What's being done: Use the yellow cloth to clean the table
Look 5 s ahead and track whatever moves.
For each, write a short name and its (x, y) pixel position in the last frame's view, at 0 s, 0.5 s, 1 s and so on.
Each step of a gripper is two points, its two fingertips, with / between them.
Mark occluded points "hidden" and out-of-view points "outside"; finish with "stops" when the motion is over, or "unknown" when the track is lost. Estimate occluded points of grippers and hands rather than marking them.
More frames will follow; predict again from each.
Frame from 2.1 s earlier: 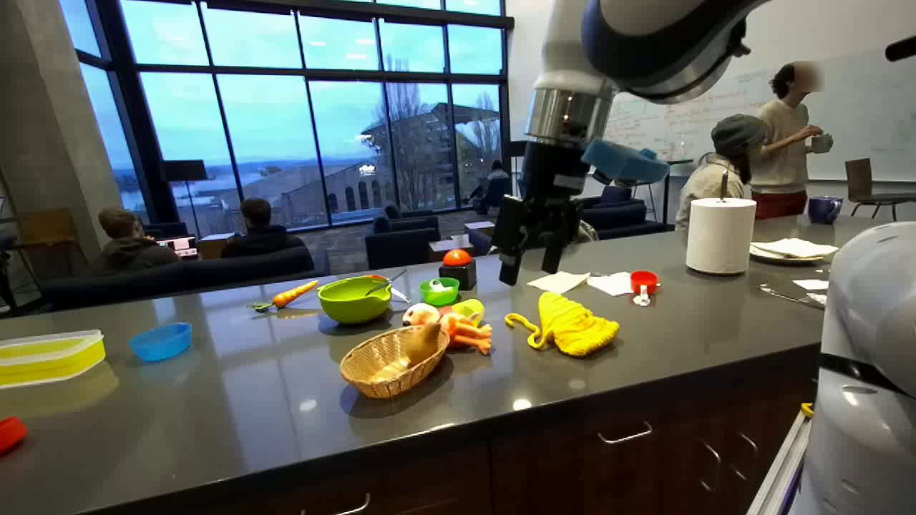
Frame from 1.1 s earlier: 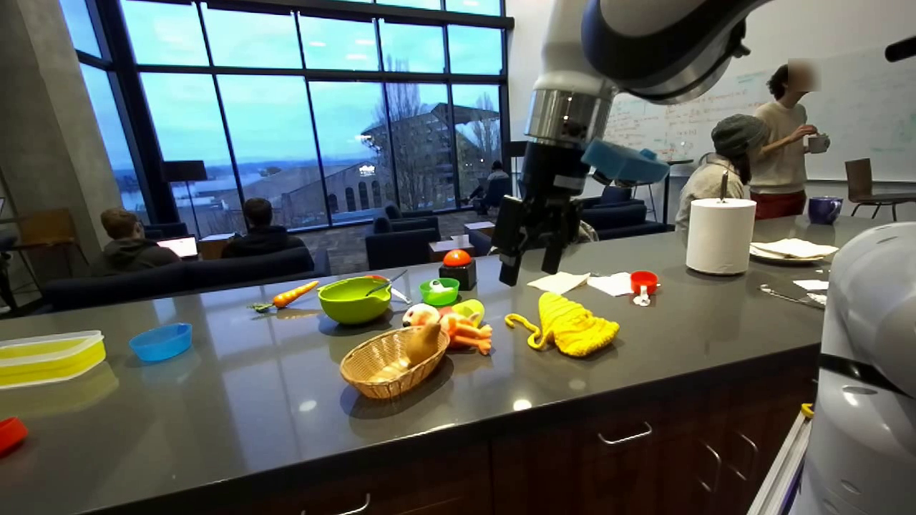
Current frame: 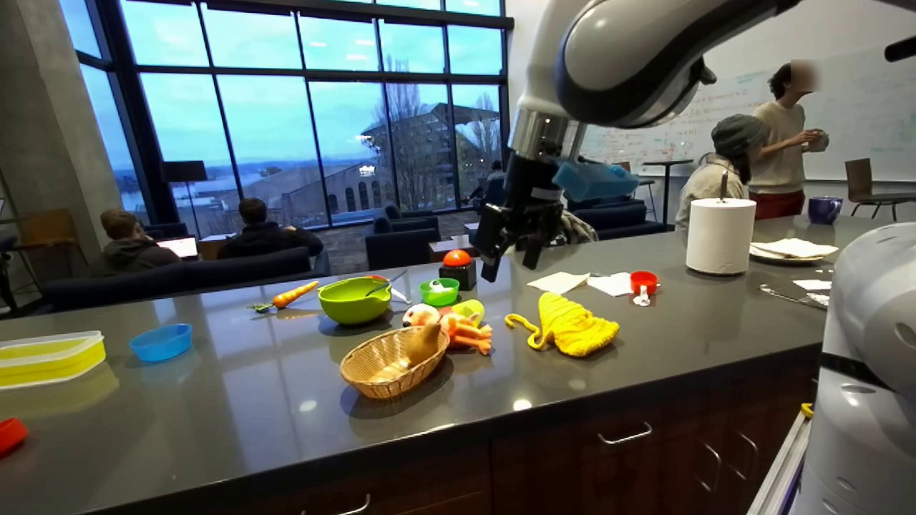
gripper: (527, 268)/(489, 279) (528, 267)/(494, 282) (519, 283)/(485, 296) (540, 287)/(506, 296) (550, 299)/(514, 307) (557, 310)/(522, 318) (566, 312)/(531, 320) (570, 312)/(534, 320) (574, 305)/(539, 316) (581, 315)/(546, 326) (581, 331)/(556, 339)

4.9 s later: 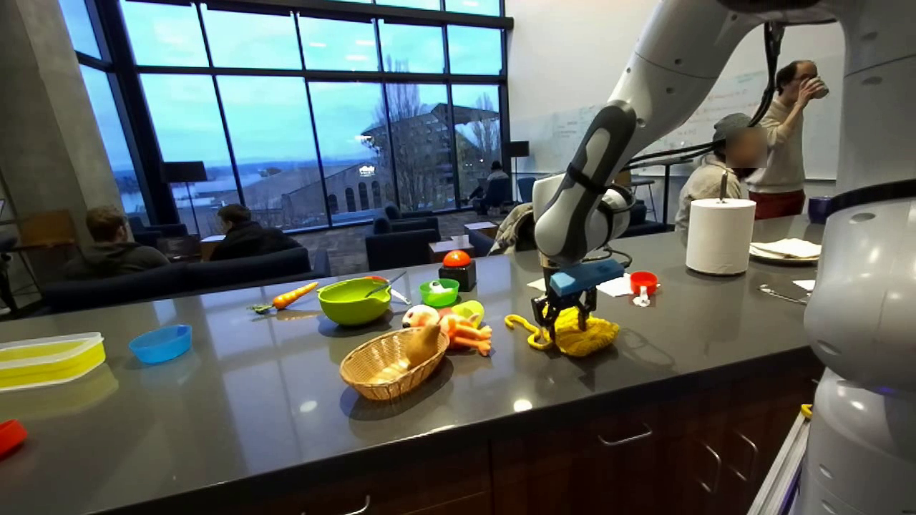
yellow knitted cloth: (575, 328) (579, 322) (583, 317) (595, 309) (615, 303) (632, 298) (637, 296) (626, 298) (584, 305) (542, 313) (530, 316)
gripper: (581, 329)/(554, 338) (571, 334)/(565, 335) (579, 326)/(578, 326) (595, 320)/(595, 320) (624, 314)/(624, 314) (643, 311)/(643, 310) (654, 308)/(653, 308) (633, 307)/(632, 307) (578, 312)/(577, 312) (527, 322)/(526, 322) (513, 326)/(512, 326)

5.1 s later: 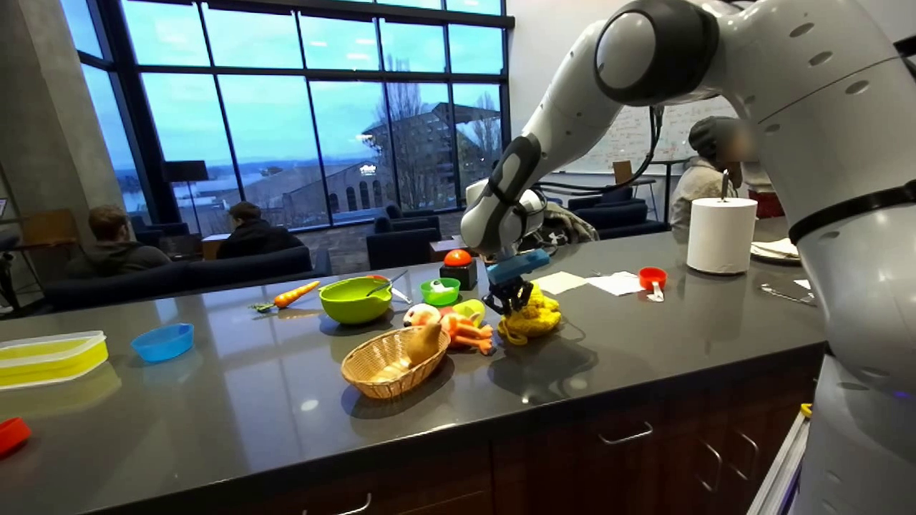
yellow knitted cloth: (528, 316) (554, 311) (572, 306) (593, 303) (616, 304) (626, 306) (617, 311) (581, 324) (535, 342) (542, 339) (568, 327)
gripper: (516, 325)/(515, 326) (554, 318)/(553, 318) (584, 315)/(583, 315) (608, 315)/(607, 315) (634, 316)/(634, 316) (649, 318)/(649, 317) (627, 320)/(626, 320) (570, 334)/(570, 334) (517, 356)/(516, 356) (523, 353)/(523, 353) (584, 334)/(583, 334)

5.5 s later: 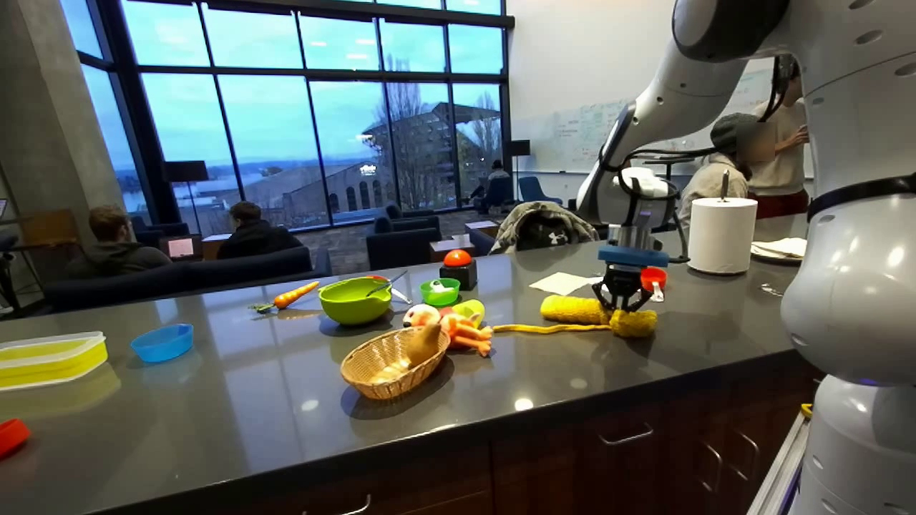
yellow knitted cloth: (591, 316) (631, 315) (634, 318) (609, 327) (569, 344) (538, 355) (547, 344) (559, 334) (586, 330) (613, 325) (637, 321)
gripper: (616, 329)/(616, 329) (659, 327)/(658, 327) (657, 328)/(657, 328) (604, 336)/(603, 336) (552, 354)/(551, 354) (516, 371)/(516, 371) (522, 369)/(521, 369) (576, 347)/(576, 347) (606, 341)/(605, 341) (636, 338)/(635, 337) (659, 334)/(658, 333)

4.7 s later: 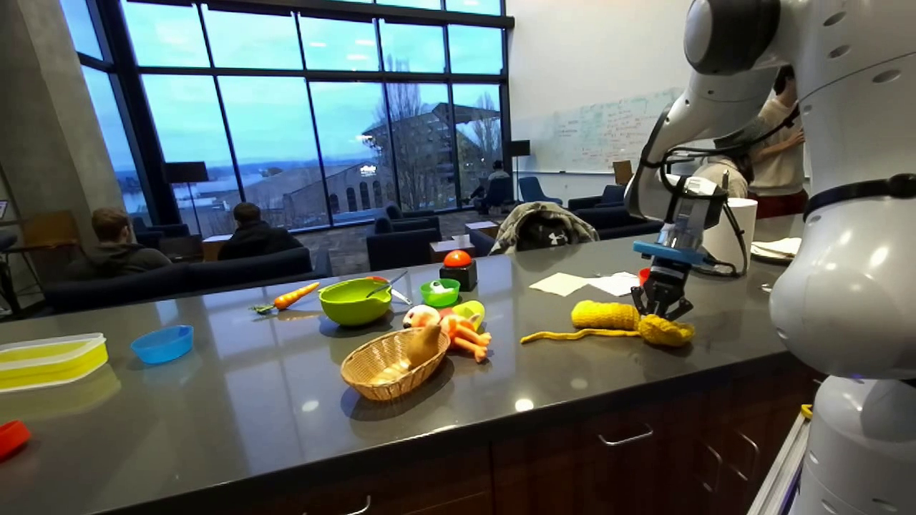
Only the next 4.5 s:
yellow knitted cloth: (625, 323) (648, 318) (676, 311) (696, 305) (685, 301) (656, 302) (631, 305) stops
gripper: (648, 336)/(647, 336) (669, 330)/(668, 330) (702, 319)/(701, 319) (725, 310)/(724, 310) (712, 307)/(711, 306) (663, 307)/(663, 307) (633, 305)/(632, 305) (636, 306)/(635, 306) (649, 304)/(629, 301) (655, 277)/(623, 276)

